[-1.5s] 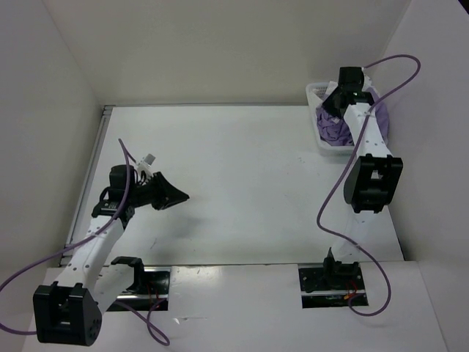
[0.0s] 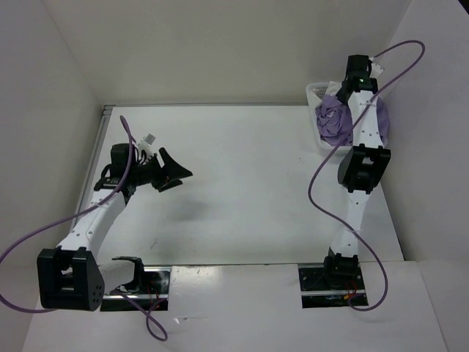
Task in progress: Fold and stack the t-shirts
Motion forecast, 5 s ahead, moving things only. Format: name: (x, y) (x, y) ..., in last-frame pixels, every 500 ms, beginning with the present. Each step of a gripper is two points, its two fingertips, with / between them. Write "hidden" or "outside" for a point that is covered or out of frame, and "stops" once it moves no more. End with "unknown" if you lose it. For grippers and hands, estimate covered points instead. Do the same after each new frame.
purple t-shirt: (351, 117) (314, 103) (249, 136) (232, 180) stops
robot's left gripper: (182, 181)/(191, 173) (177, 142)/(185, 133) (157, 136)/(165, 123) (158, 172)/(169, 161) (166, 193)/(177, 182) (168, 194)/(175, 185) (169, 191)/(175, 185) (166, 188)/(172, 181) (160, 189)/(166, 181) (148, 186)/(155, 177) (155, 177)/(160, 171)
robot's right gripper: (344, 102)/(344, 102) (341, 21)/(341, 21) (272, 37)/(272, 37) (275, 126)/(280, 130) (264, 188)/(264, 188) (255, 222)/(260, 225) (249, 218)/(253, 220) (252, 217)/(257, 220) (255, 218)/(255, 218) (273, 211)/(273, 211) (273, 214)/(273, 214)

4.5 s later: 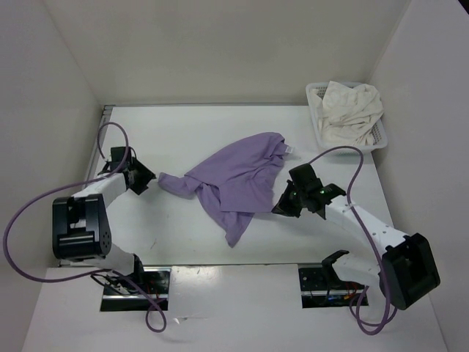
purple t-shirt: (234, 181) (234, 181) (234, 181) (234, 181) (234, 181) (236, 156) (239, 129) (241, 121) (221, 135) (215, 63) (210, 143)
robot's left gripper: (148, 186)/(155, 177) (155, 177)/(160, 171) (161, 180)/(165, 177) (154, 178)/(164, 170) (158, 180)/(164, 175) (162, 171)/(162, 171) (110, 80)/(110, 80) (78, 58)/(78, 58) (128, 86)/(128, 86) (73, 24)/(73, 24) (117, 137)/(117, 137)
robot's right gripper: (273, 211)/(273, 211) (273, 214)/(273, 214) (273, 213)/(273, 213) (273, 213)/(273, 213) (272, 211)/(272, 211) (267, 178)/(267, 178) (305, 46)/(305, 46) (343, 9)/(343, 9) (305, 50)/(305, 50) outside (302, 150)/(302, 150)

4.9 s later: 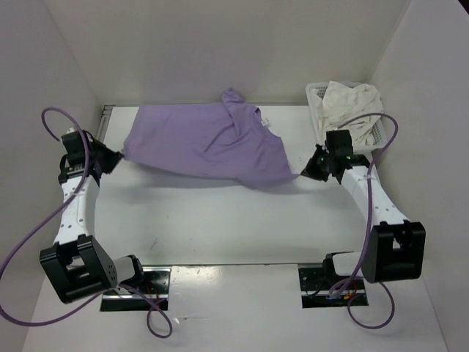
purple t-shirt: (210, 142) (210, 155) (209, 153) (204, 149) (203, 148) (203, 148) (203, 148) (203, 148) (208, 147) (222, 134) (233, 107)
robot's left gripper: (121, 154)/(121, 154) (123, 186)/(123, 186) (123, 181)/(123, 181) (121, 168)/(121, 168) (123, 170)/(127, 163) (119, 183)/(121, 178) (125, 194)/(127, 188) (128, 192)/(128, 192) (128, 187)/(128, 187) (118, 112)/(118, 112) (75, 61)/(75, 61)
robot's right gripper: (302, 172)/(302, 172) (302, 192)/(302, 192) (292, 159)/(292, 159) (281, 124)/(281, 124) (274, 121)/(276, 122) (286, 148)/(286, 148) (284, 169)/(291, 172) (286, 165)/(287, 166) (292, 169)/(292, 169) (312, 110)/(312, 110) (344, 33)/(344, 33)

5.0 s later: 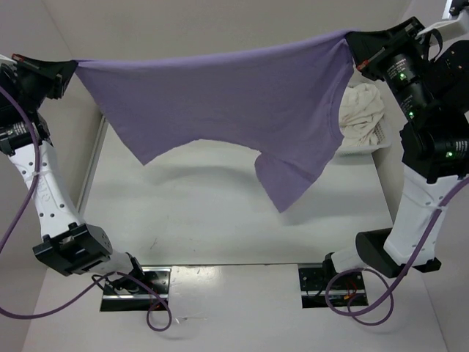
purple t-shirt: (233, 106) (213, 140) (209, 64) (208, 113) (217, 142) (222, 152) (224, 153) (223, 153) (222, 156) (224, 165) (224, 165)
robot's left gripper: (75, 62)/(75, 62) (104, 89)/(104, 89) (82, 52)/(82, 52) (129, 147)/(129, 147) (131, 175)/(131, 175) (123, 201)/(126, 197) (152, 157)/(154, 155) (174, 189)/(176, 187) (163, 197)/(164, 195) (148, 180)/(152, 175) (143, 180)/(149, 174)
robot's right gripper: (346, 33)/(346, 33) (293, 58)/(293, 58) (312, 25)/(312, 25) (289, 156)/(289, 156) (298, 185)/(298, 185) (306, 190)/(306, 190) (302, 171)/(302, 171) (261, 184)/(261, 184) (261, 189)/(261, 189) (270, 203)/(270, 203) (263, 184)/(263, 184)

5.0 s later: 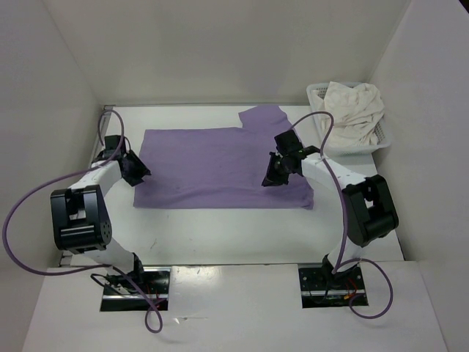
robot's left gripper: (143, 180)/(149, 174) (147, 183)/(153, 178) (149, 180)/(150, 179) (146, 174)/(146, 174) (146, 173)/(146, 173) (147, 173)/(147, 173) (148, 173)/(148, 173) (145, 168)/(145, 168) (140, 170)/(140, 170) (138, 172)/(138, 172) (159, 164)/(160, 163)
robot's right gripper: (263, 184)/(263, 184) (261, 184)/(261, 185) (260, 183)/(261, 183) (255, 168)/(261, 170) (251, 167)/(259, 168) (251, 170)/(258, 171) (256, 170)/(256, 170) (257, 161)/(257, 161) (265, 157)/(265, 157) (256, 161)/(258, 162) (260, 171)/(260, 171)

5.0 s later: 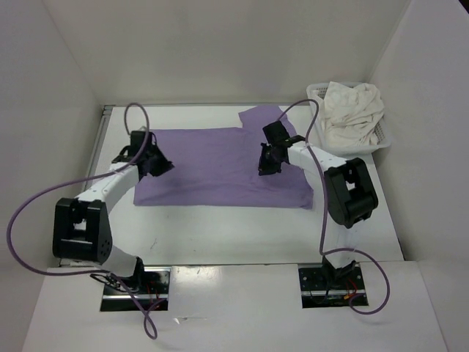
purple t-shirt: (225, 164) (225, 164) (225, 168) (225, 173) (224, 178) (224, 181) stops
robot's left gripper: (170, 167)/(171, 166) (165, 187)/(166, 187) (184, 177)/(184, 177) (198, 197)/(198, 197) (196, 211)/(196, 211) (181, 190)/(181, 190) (149, 146)/(153, 142) (137, 145)/(143, 141) (139, 147)/(144, 143) (142, 145)/(142, 145) (143, 147)/(143, 147)
robot's right gripper: (260, 173)/(260, 173) (250, 169)/(250, 169) (251, 169)/(251, 169) (256, 195)/(256, 195) (257, 208)/(257, 208) (256, 204)/(259, 205) (250, 176)/(250, 176) (248, 179)/(248, 179) (243, 167)/(244, 167) (239, 148)/(245, 149) (265, 107)/(279, 113)

